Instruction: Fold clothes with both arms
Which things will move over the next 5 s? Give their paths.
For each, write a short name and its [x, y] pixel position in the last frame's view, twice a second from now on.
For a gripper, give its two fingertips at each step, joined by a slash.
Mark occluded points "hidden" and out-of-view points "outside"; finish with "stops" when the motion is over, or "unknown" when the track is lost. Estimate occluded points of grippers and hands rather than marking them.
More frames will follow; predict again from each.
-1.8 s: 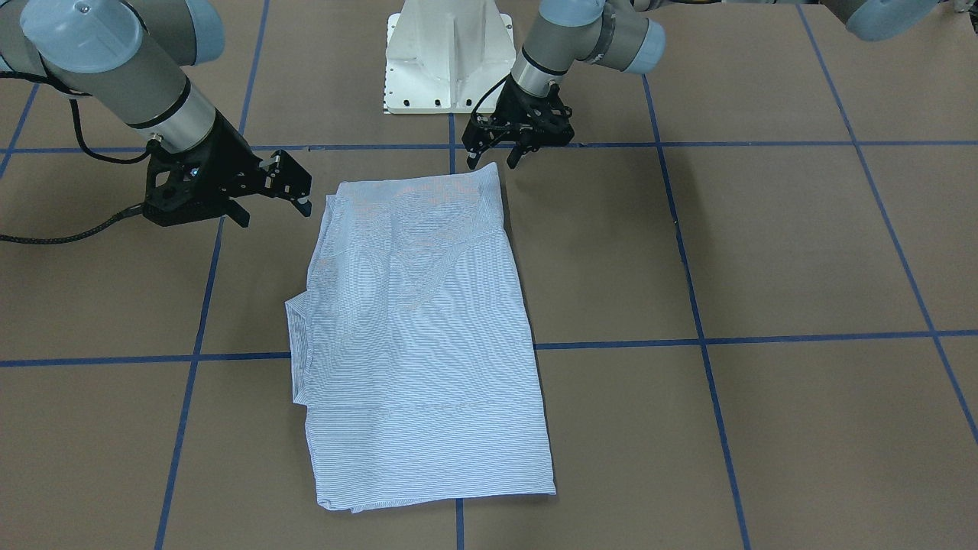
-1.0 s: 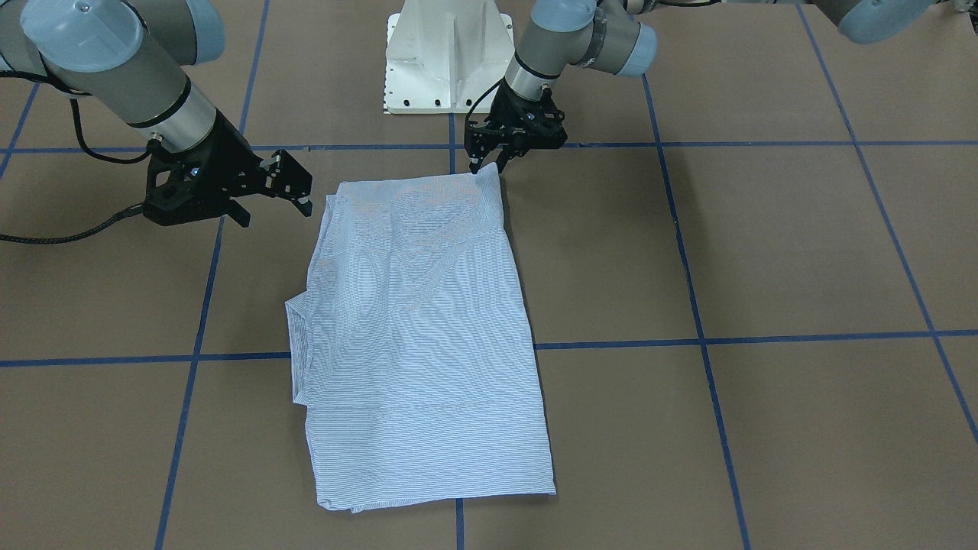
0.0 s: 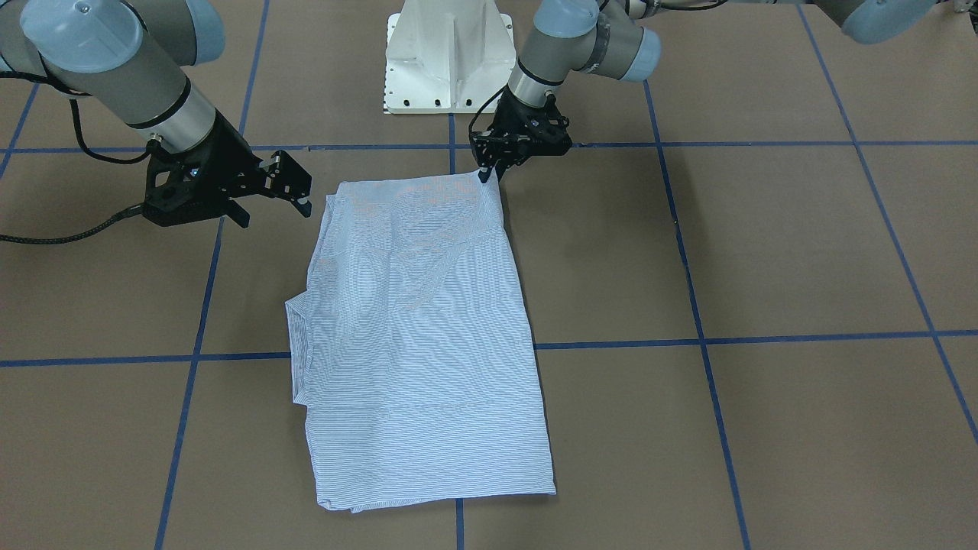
robot's right gripper: [309, 214]/[251, 224] [311, 214]/[254, 223] [363, 208]/[310, 207] [377, 208]/[329, 199] [373, 213]/[325, 200] [373, 217]/[326, 204] [369, 217]/[323, 203] [364, 216]/[317, 203] stops

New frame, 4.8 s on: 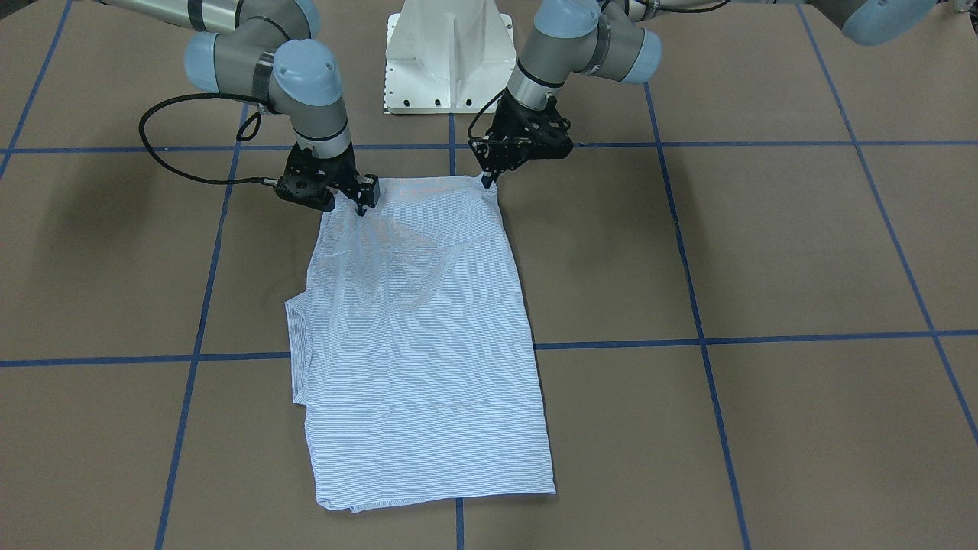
light blue striped garment: [420, 345] [420, 345] [419, 345] [419, 345] [422, 323] [425, 301] [426, 259] [426, 198] [427, 205] [427, 223] [429, 240]
robot's left gripper: [486, 185]/[486, 186] [487, 186]/[487, 186] [487, 187]/[487, 187] [488, 187]/[487, 187] [486, 186]/[486, 186] [480, 149]/[480, 149] [492, 96]/[492, 96] [509, 49]/[508, 49] [505, 49]/[504, 49] [509, 88]/[509, 88] [510, 164]/[510, 164]
robot's right gripper: [361, 214]/[323, 203] [361, 213]/[326, 203] [356, 212]/[333, 206] [351, 211]/[341, 208] [353, 203]/[351, 202] [365, 178]/[363, 177] [368, 113]/[366, 113] [363, 61]/[361, 61] [351, 92]/[349, 91] [346, 147]/[344, 146] [357, 207]/[355, 206]

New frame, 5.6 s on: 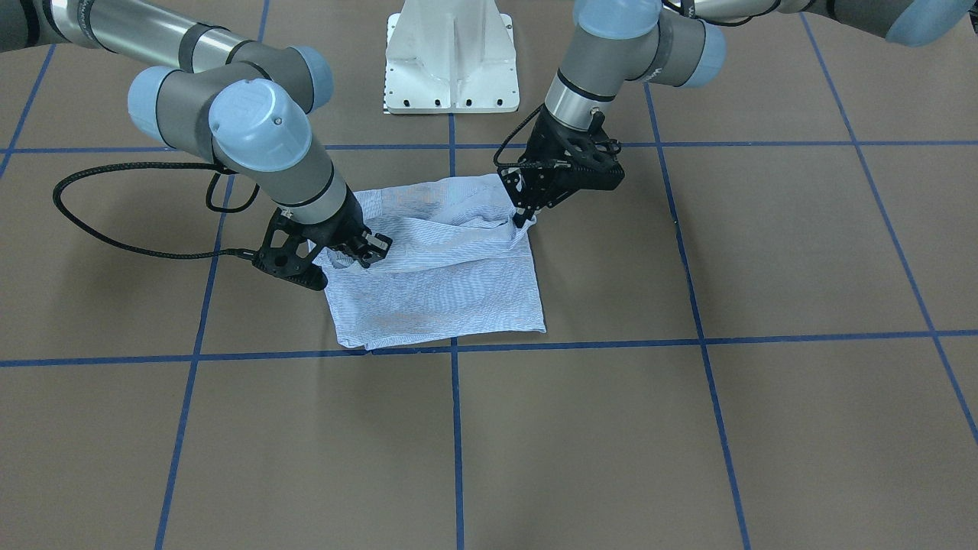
light blue striped garment: [432, 261] [432, 264] [431, 267] [431, 270] [431, 270] [431, 270] [431, 270] [431, 274] stops
robot's left gripper: [519, 224]/[518, 224] [518, 264]/[517, 264] [518, 292]/[518, 292] [541, 305]/[523, 306] [602, 318]/[552, 322] [671, 329]/[617, 331] [713, 320]/[658, 319] [721, 315]/[667, 315] [724, 310]/[670, 310] [745, 310]/[690, 307] [851, 283]/[791, 273]
robot's right gripper: [368, 262]/[367, 261] [373, 297]/[372, 296] [375, 314]/[373, 313] [375, 327]/[346, 318] [391, 303]/[336, 292] [444, 246]/[389, 245] [481, 264]/[427, 266] [478, 312]/[424, 315] [460, 370]/[403, 378] [445, 385]/[380, 393] [302, 360]/[223, 372]

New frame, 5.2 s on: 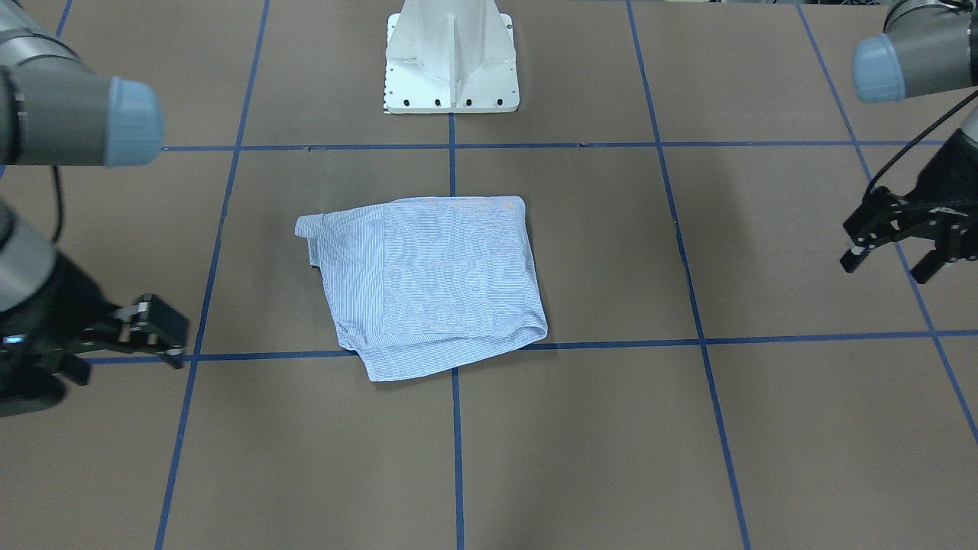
robot's left gripper: [913, 280]/[847, 269] outside/[976, 252] outside outside outside outside outside outside outside stops
robot's right gripper: [192, 362]/[105, 378] outside outside outside outside outside outside stops

